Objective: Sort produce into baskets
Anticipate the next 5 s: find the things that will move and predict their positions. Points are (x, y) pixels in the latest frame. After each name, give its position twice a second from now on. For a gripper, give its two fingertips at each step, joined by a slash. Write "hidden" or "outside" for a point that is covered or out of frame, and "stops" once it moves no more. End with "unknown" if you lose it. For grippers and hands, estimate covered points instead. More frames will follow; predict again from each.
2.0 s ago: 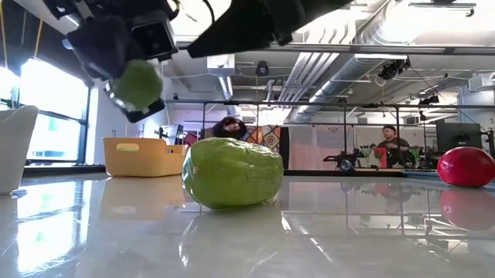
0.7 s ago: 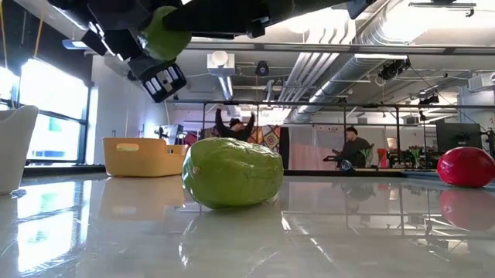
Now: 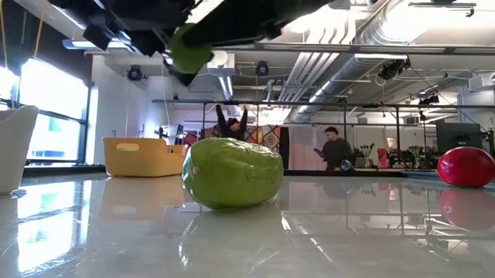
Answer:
small green fruit: (189, 49) (288, 45) hidden hidden hidden hidden hidden hidden hidden hidden hidden
robot's right gripper: (186, 37)/(189, 41) (283, 31)/(282, 44) outside outside outside outside (436, 131)/(455, 125) (454, 159)/(472, 150) (452, 160)/(471, 150) (451, 160)/(467, 150) (451, 159)/(461, 149)

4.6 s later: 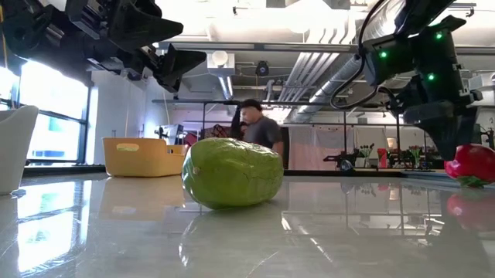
round red fruit: (472, 164) (476, 166) (478, 167) (483, 168) (486, 165) (422, 140) (314, 111) (269, 77) (263, 25) (264, 2) hidden
robot's left gripper: (205, 55)/(183, 31) (205, 55)/(183, 31) (204, 60)/(183, 37) (204, 60)/(183, 37) (205, 62)/(184, 39) (205, 64)/(184, 42) (203, 75)/(184, 63) (212, 63)/(211, 70) (216, 20)/(223, 27) outside outside
robot's right gripper: (452, 160)/(466, 150) (449, 158)/(459, 148) (441, 151)/(455, 142) (480, 171)/(481, 156) (490, 166)/(487, 155) (416, 132)/(418, 126) (303, 97)/(314, 99) (267, 62)/(280, 73) (271, 10)/(278, 30) outside/(277, 2) outside

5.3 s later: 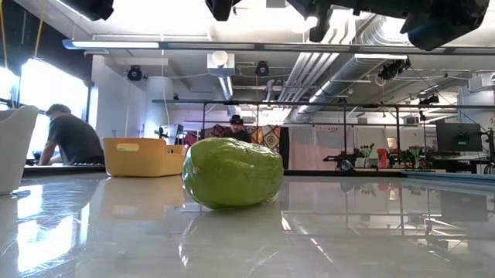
round red fruit: hidden (258, 7) (258, 44) (176, 55) (111, 63) hidden hidden hidden hidden hidden hidden
robot's left gripper: outside outside/(254, 1) (248, 30)/(253, 42) (225, 99)/(223, 104) (85, 43)/(60, 29) outside outside outside (15, 86)/outside (150, 107)/(148, 107) (200, 155)/(195, 149)
robot's right gripper: outside outside/(274, 11) outside (283, 17)/(300, 29) (283, 20)/(301, 31) (283, 23)/(300, 34) (283, 24)/(300, 34) (283, 25)/(300, 34) (281, 36)/(298, 44) (284, 42)/(301, 48) (289, 50)/(297, 52)

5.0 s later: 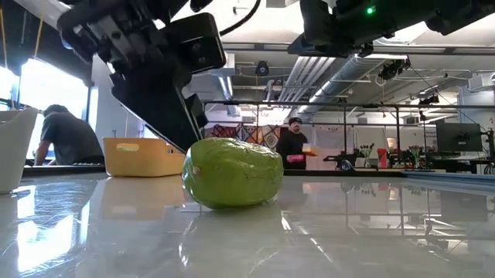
long green gourd: (233, 173) (233, 173) (233, 173) (247, 173) (387, 175) (466, 176) (490, 177) (490, 177) (491, 178) (491, 178) hidden
robot's left gripper: (200, 155)/(195, 149) (217, 148)/(197, 102) (237, 125)/(237, 77) (259, 147)/(271, 117) (225, 166)/(229, 167) (222, 162)/(223, 170) (234, 161)/(230, 159) (231, 148)/(226, 145) (233, 143)/(229, 139) (226, 136)/(221, 131) (224, 135)/(219, 130)
robot's right gripper: (289, 50)/(297, 52) (289, 56)/(298, 58) (291, 66)/(300, 69) (291, 67)/(300, 69) (291, 68)/(300, 71) (291, 68)/(303, 76) (356, 99)/(377, 108) outside outside outside outside

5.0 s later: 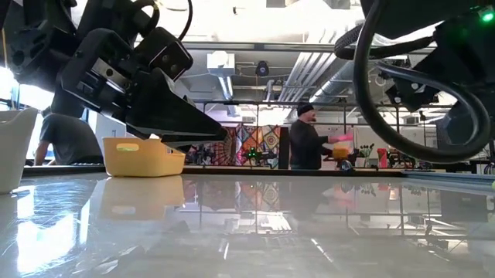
long green gourd: hidden hidden (441, 177) (441, 177) (441, 177) (441, 177) (427, 171) (405, 162) (339, 145) (244, 93) (199, 49)
robot's left gripper: (224, 135)/(219, 130) (210, 89)/(204, 83) (178, 59)/(171, 53) (176, 77)/(169, 72) (177, 78)/(170, 73) (177, 78)/(170, 74) (177, 78)/(170, 73) (177, 79)/(170, 74) (174, 60)/(174, 60) (178, 75)/(171, 68) (193, 65)/(189, 56)
robot's right gripper: outside (457, 160)/(461, 150) (366, 156)/(368, 153) (391, 134)/(393, 129) (428, 134)/(424, 123) (399, 129)/(403, 127) (391, 153)/(403, 153) (410, 184)/(416, 177) (300, 141)/(308, 143) (189, 55)/(199, 61) (181, 26)/(189, 35)

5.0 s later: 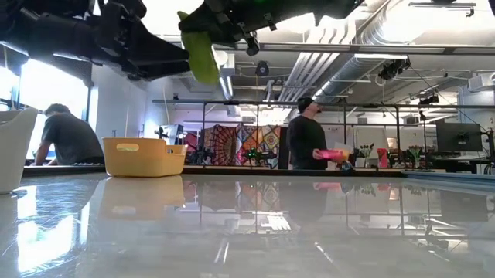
long green gourd: (199, 49) (190, 38) (183, 32) (173, 56) (163, 81) (155, 111) (150, 144) (148, 147) (146, 150) stops
robot's left gripper: (193, 65)/(189, 56) (190, 55)/(184, 45) (188, 36)/(178, 25) (189, 47)/(183, 40) (178, 88)/(181, 84) (153, 109)/(160, 106) (152, 140)/(160, 137) (151, 136)/(163, 132) (164, 130)/(175, 126) (189, 82)/(190, 75) (185, 64)/(183, 62)
robot's right gripper: (181, 26)/(189, 35) (176, 11)/(184, 21) (169, 3)/(177, 15) (178, 3)/(189, 15) (237, 30)/(246, 32) (257, 66)/(258, 66) (257, 68)/(257, 68) (257, 69)/(257, 69) (255, 77)/(255, 77) (265, 105)/(265, 105) (324, 95)/(324, 95)

